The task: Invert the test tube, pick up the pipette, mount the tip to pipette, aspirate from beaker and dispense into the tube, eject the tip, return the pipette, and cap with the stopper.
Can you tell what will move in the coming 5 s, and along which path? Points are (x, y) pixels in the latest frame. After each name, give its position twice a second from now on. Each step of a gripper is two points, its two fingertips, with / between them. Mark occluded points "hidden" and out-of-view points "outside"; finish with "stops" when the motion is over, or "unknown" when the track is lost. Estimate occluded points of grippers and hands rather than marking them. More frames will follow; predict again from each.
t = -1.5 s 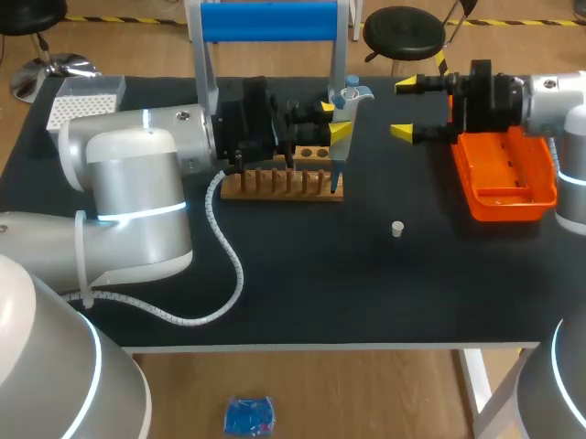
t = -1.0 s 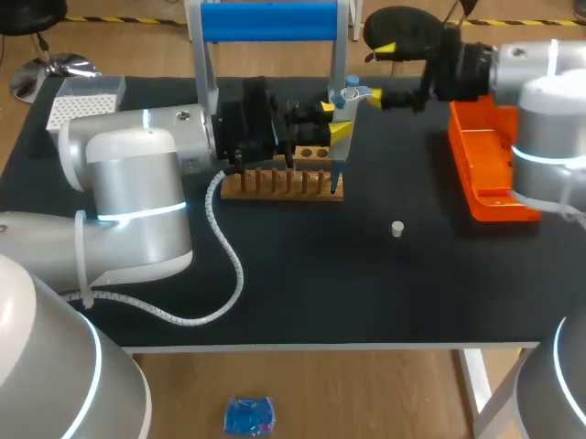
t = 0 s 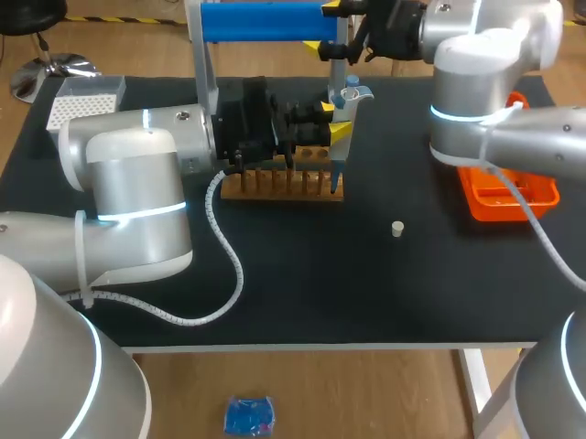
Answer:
white and blue pipette: (344, 129) (317, 113) (289, 96) (261, 79) (230, 59) (213, 46) (210, 36) (208, 30) (211, 33) stops
robot's left gripper: (348, 113)/(352, 123) (348, 113)/(352, 123) (332, 104)/(337, 114) (254, 61)/(262, 69) (217, 34)/(225, 41) (217, 32)/(224, 40) (205, 11)/(213, 18) (212, 12)/(221, 16) stops

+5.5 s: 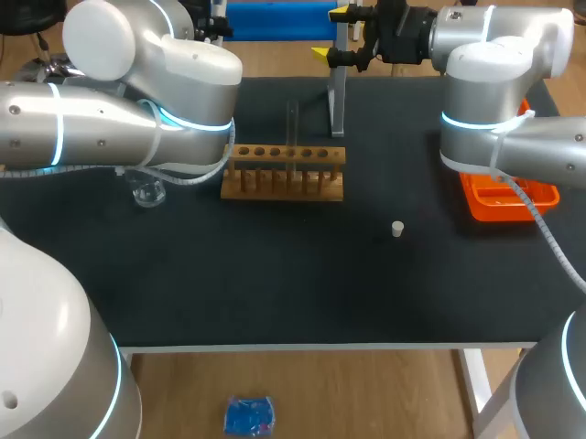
robot's left gripper: (212, 18)/(223, 20) (213, 22)/(224, 24) (211, 16)/(222, 18) (209, 18)/(220, 20) (212, 23)/(223, 24) (213, 24)/(236, 27) (208, 14)/(250, 19) (206, 4)/(245, 21) (206, 3)/(233, 31) (203, 4)/(213, 36) (234, 28)/(228, 55)

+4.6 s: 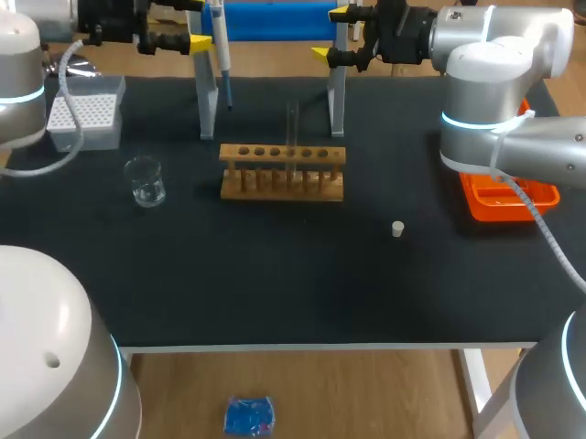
robot's left gripper: (205, 6)/(211, 38) (241, 37)/(238, 62) (240, 59)/(251, 86) (241, 62)/(258, 92) (250, 85)/(271, 116) (251, 94)/(271, 125) (250, 90)/(269, 121) stops
robot's right gripper: (310, 50)/(325, 18) (310, 50)/(325, 18) (310, 50)/(325, 18) (310, 50)/(325, 18) (310, 50)/(325, 18) (310, 50)/(325, 18) (310, 50)/(325, 18) (330, 69)/(344, 36) (394, 152)/(403, 117) (433, 195)/(438, 157) (434, 198)/(439, 160)

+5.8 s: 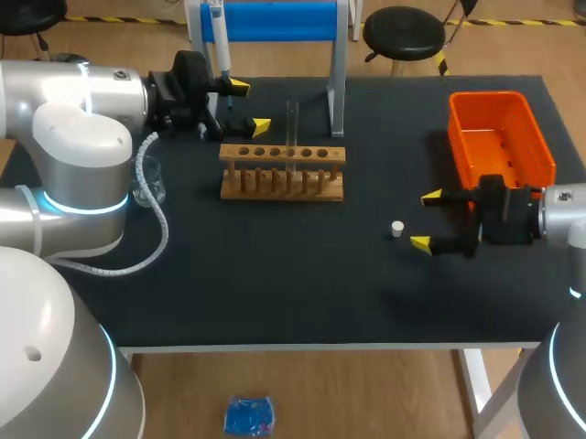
small white stopper: (397, 229) (397, 229) (397, 229) (397, 229) (397, 229) (397, 228) (397, 226) (399, 216) (401, 196) (402, 173) (404, 150)
robot's right gripper: (409, 239)/(418, 204) (398, 240)/(407, 207) (387, 239)/(396, 209) (386, 239)/(394, 213) (386, 236)/(393, 216) (387, 229)/(389, 222) (387, 228)/(389, 222) (390, 218)/(392, 212) (392, 190)/(394, 184) (387, 156)/(389, 149) (392, 152)/(394, 144)

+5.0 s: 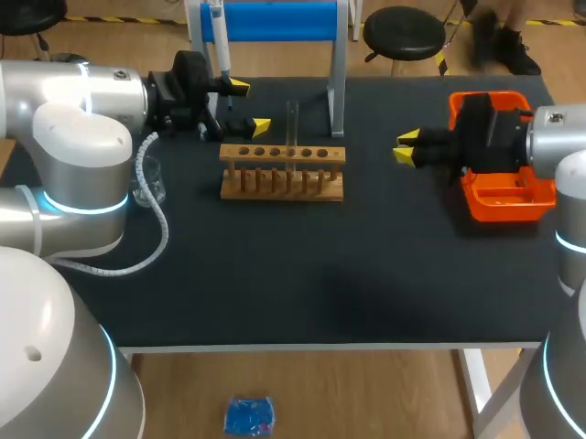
small white stopper: (404, 150) (401, 146) (376, 120) (342, 100) (311, 93) (292, 89) stops
robot's right gripper: (392, 152)/(394, 144) (391, 152)/(394, 145) (368, 125)/(370, 118) (318, 93)/(320, 86) (289, 93)/(291, 86) (281, 92)/(283, 85) stops

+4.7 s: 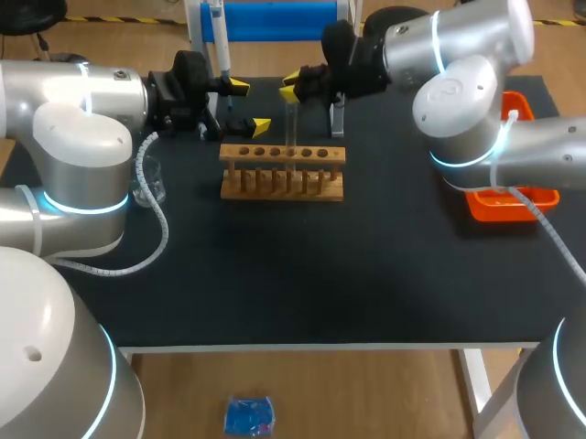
small white stopper: (289, 91) (289, 91) (291, 95) (292, 99) (290, 100) stops
robot's right gripper: (279, 93)/(281, 87) (279, 94)/(282, 88) (281, 98)/(283, 92) (282, 102)/(285, 96) (281, 103)/(288, 87) (287, 96)/(294, 75) (286, 85)/(286, 84) (283, 90)/(283, 90) stops

